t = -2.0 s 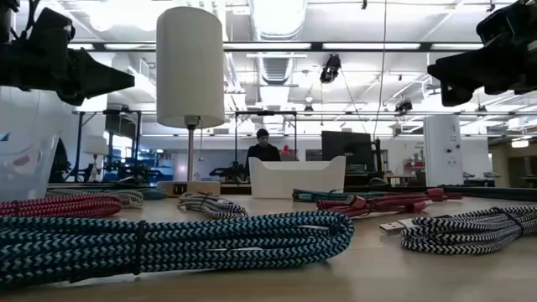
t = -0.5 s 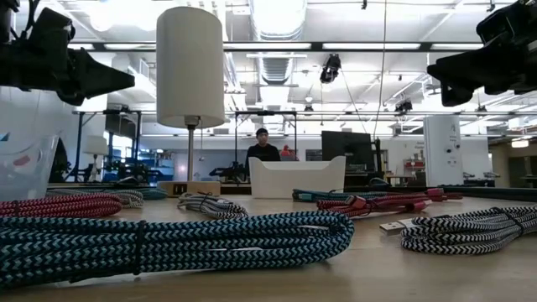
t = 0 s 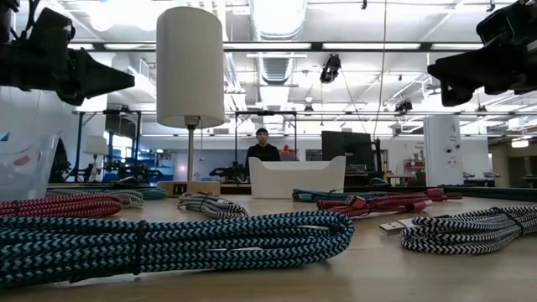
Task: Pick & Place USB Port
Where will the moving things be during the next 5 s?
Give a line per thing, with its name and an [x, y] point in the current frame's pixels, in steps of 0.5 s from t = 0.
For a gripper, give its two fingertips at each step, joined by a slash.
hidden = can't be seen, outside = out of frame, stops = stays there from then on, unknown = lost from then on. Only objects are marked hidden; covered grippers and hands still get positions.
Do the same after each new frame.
robot's left gripper: [130, 84]/[131, 82] [130, 84]/[131, 82] [130, 84]/[131, 82] [130, 84]/[131, 82] [130, 84]/[131, 82] [130, 84]/[131, 82] [130, 84]/[131, 82] [131, 81]/[131, 79] [131, 73]/[131, 70] [132, 51]/[131, 46] [138, 39]/[137, 29]
robot's right gripper: [435, 66]/[429, 70] [435, 66]/[429, 70] [435, 66]/[429, 70] [435, 66]/[429, 70] [435, 66]/[429, 70] [435, 66]/[429, 70] [435, 66]/[429, 70] [435, 62]/[428, 66] [430, 30]/[425, 35] [416, 39]/[410, 47] [402, 18]/[397, 30]

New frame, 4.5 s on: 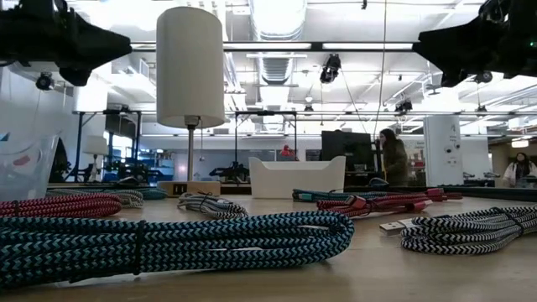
teal braided USB cable: [119, 193] [119, 193] [119, 193] [119, 193] [119, 193] [119, 193] [119, 193] [119, 193] [119, 193] [153, 170] [150, 115]
robot's left gripper: [132, 51]/[131, 46] [138, 39]/[137, 29] [147, 39]/[148, 31] [138, 70]/[140, 67] [133, 105]/[136, 106] [115, 150]/[119, 154] [107, 176]/[112, 181] [96, 194]/[100, 200] [103, 197]/[103, 198] [145, 166]/[145, 166] [162, 114]/[162, 114]
robot's right gripper: [416, 39]/[410, 47] [402, 18]/[397, 30] [369, 38]/[366, 48] [345, 52]/[344, 61] [337, 59]/[336, 66] stops

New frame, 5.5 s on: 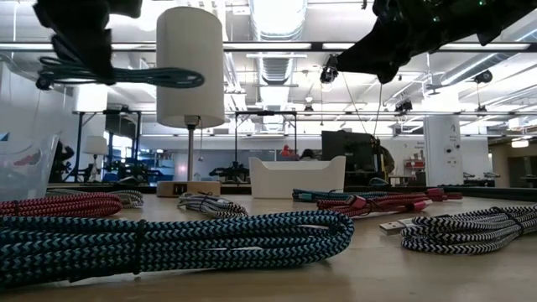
teal braided USB cable: [122, 75] [60, 88] [15, 117] [8, 150] [7, 172] [8, 179] [13, 192] stops
clear plastic bin: [17, 170] [17, 170] [18, 170] [23, 169] [28, 151] [29, 155] [33, 169] stops
robot's left gripper: [111, 77]/[111, 76] [45, 73]/[45, 72] outside outside outside outside outside [37, 63]/[37, 54] [119, 32]/[121, 26] [151, 37]/[154, 33] [154, 40]/[157, 36]
robot's right gripper: [336, 62]/[336, 68] [336, 63]/[336, 68] [337, 64]/[336, 69] [338, 70]/[338, 74] [339, 71]/[338, 75] [339, 71]/[338, 75] [339, 72]/[339, 77] [340, 72]/[339, 78] [346, 88]/[346, 97] [337, 155]/[340, 159] [326, 192]/[331, 192]

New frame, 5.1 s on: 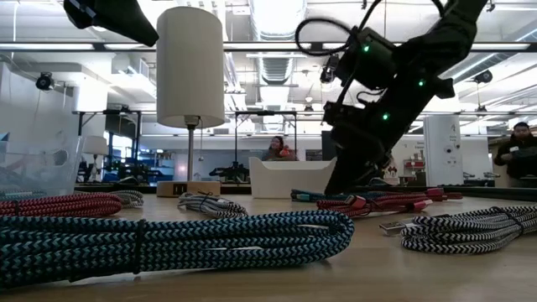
teal braided USB cable: [339, 196] [333, 160] [327, 124] [321, 87] [329, 62] [288, 49] [225, 43] [214, 58] [219, 59] [219, 60] [210, 61]
robot's left gripper: [154, 39]/[157, 36] [154, 39]/[157, 36] [156, 38]/[159, 35] [160, 42]/[163, 40] [157, 61]/[160, 61] [204, 69]/[207, 60] [205, 73]/[209, 64] [205, 75]/[205, 66] [214, 46]/[213, 34] [214, 45]/[213, 44] [215, 44]/[215, 43]
robot's right gripper: [329, 198]/[335, 197] [338, 206]/[340, 205] [321, 181]/[322, 181] [327, 90]/[327, 91] [328, 58]/[328, 59] [289, 60]/[289, 61] [224, 49]/[224, 50] [219, 59]/[219, 60] [222, 65]/[222, 66] [222, 66]/[223, 68] [223, 67]/[224, 75]

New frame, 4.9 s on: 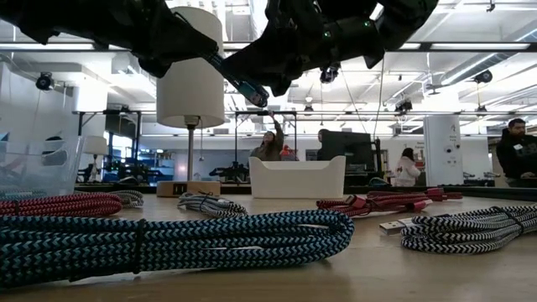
teal braided USB cable: [218, 61] [176, 60] [12, 23] hidden [8, 173] [15, 187] [17, 195] stops
robot's left gripper: [214, 46]/[214, 44] [180, 38]/[180, 36] [36, 23]/[36, 21] outside outside outside outside [119, 66]/[116, 57] [183, 59]/[181, 47] [189, 111]/[182, 103] [129, 110]/[106, 89]
robot's right gripper: [223, 66]/[224, 73] [231, 88]/[232, 96] [231, 91]/[233, 98] [232, 93]/[234, 100] [232, 93]/[234, 100] [232, 93]/[234, 100] [232, 93]/[234, 100] [243, 112]/[245, 119] [246, 116]/[247, 122] [249, 119]/[250, 125] [252, 105]/[251, 114]

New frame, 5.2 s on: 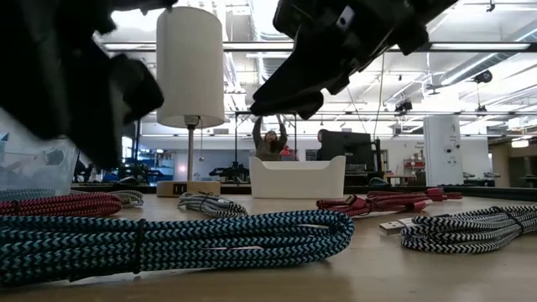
teal braided USB cable: [164, 247] [154, 247] [161, 253] [117, 68] [63, 62] [21, 86] [13, 148] [17, 182] [17, 186] [17, 190] [17, 190]
robot's left gripper: [110, 159]/[67, 135] [63, 245]/outside [26, 236]/[21, 236] [75, 63]/[75, 63] [15, 43]/[15, 43] outside outside outside outside outside [17, 59]/[12, 52]
robot's right gripper: [256, 101]/[253, 111] [262, 93]/[258, 105] [263, 93]/[259, 103] [261, 91]/[258, 101] [259, 95]/[257, 103] stops

